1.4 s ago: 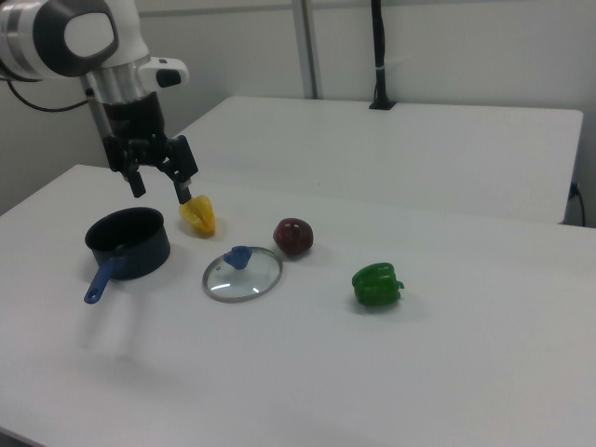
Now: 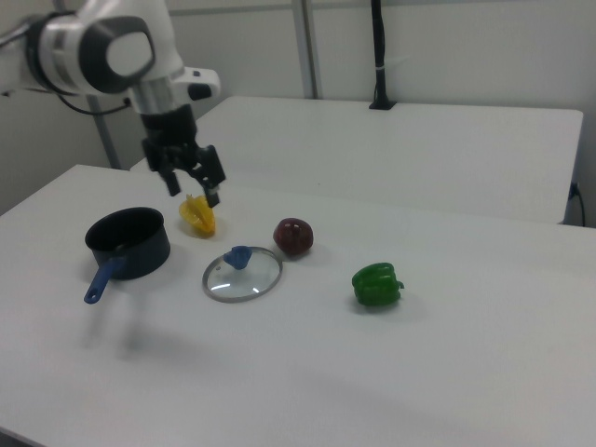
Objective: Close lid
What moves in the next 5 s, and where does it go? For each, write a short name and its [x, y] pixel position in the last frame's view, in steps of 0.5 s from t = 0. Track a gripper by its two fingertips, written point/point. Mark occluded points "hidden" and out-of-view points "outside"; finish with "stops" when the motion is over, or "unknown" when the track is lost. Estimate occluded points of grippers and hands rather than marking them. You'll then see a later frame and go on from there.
glass lid with blue knob: [242, 273] [242, 273] [242, 273] [242, 273] [243, 273] [231, 268] [202, 244] [169, 222] [147, 219] [127, 216] [125, 220]
gripper: [215, 205]/[179, 195] [254, 230]/[222, 220] [259, 253]/[227, 244] [257, 259]/[227, 251] [253, 262]/[229, 255] [245, 263]/[224, 258] [215, 232]/[195, 227] [162, 205]/[142, 202] [136, 189]/[115, 187] [134, 204]/[113, 202] [133, 206]/[113, 204]

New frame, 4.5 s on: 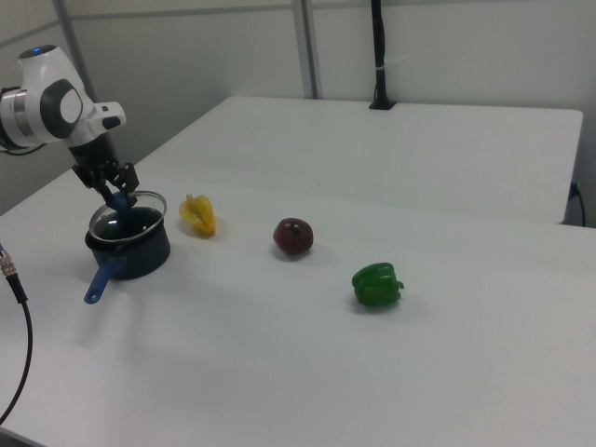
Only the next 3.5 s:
glass lid with blue knob: [128, 216] [126, 220] [124, 224] stops
gripper: [134, 204]/[113, 202] [133, 205]/[112, 203] [130, 212]/[109, 210] [130, 212]/[109, 210] [130, 213]/[109, 211] [133, 208]/[101, 206] [172, 197]/[139, 194] [212, 199]/[172, 193]

